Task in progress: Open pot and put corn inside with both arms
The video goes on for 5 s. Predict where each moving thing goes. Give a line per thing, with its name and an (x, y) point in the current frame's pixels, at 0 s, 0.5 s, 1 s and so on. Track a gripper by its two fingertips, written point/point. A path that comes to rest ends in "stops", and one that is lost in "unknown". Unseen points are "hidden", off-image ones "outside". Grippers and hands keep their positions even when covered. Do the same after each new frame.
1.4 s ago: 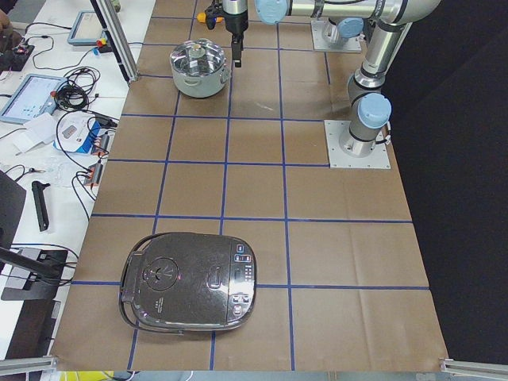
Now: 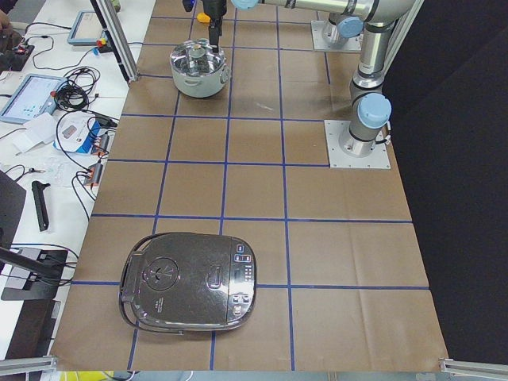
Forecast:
glass pot lid: (198, 57) (198, 57) (198, 57) (198, 57) (198, 57) (197, 57) (195, 58) (194, 70) (194, 107) (195, 130) (195, 133)
right gripper: (215, 52)/(215, 46) (207, 51)/(207, 45) (199, 50)/(199, 44) (194, 50)/(194, 45) (194, 52)/(194, 48) (194, 52)/(194, 48) (192, 52)/(192, 48) (190, 66)/(191, 61) (190, 103)/(191, 98) (193, 120)/(194, 114) (200, 108)/(200, 102)

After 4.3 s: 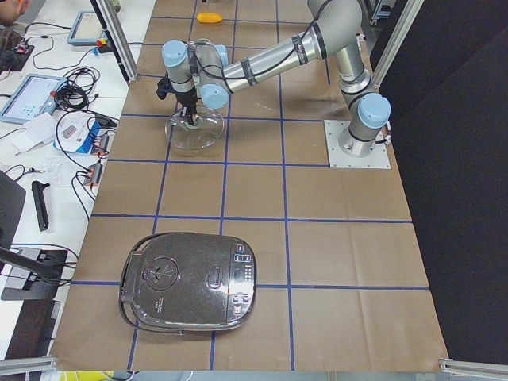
yellow corn cob: (210, 17) hidden hidden hidden hidden (193, 23) (191, 53) (193, 61) (195, 69) stops
left gripper: outside outside outside outside outside (193, 29)/(193, 21) (189, 58)/(190, 50) (191, 64)/(192, 57) (194, 70)/(194, 64) outside outside
right gripper: (190, 125)/(191, 120) (197, 113)/(198, 107) (204, 101)/(204, 95) (211, 90)/(211, 83) (221, 81)/(221, 74) (230, 73)/(230, 67) stops

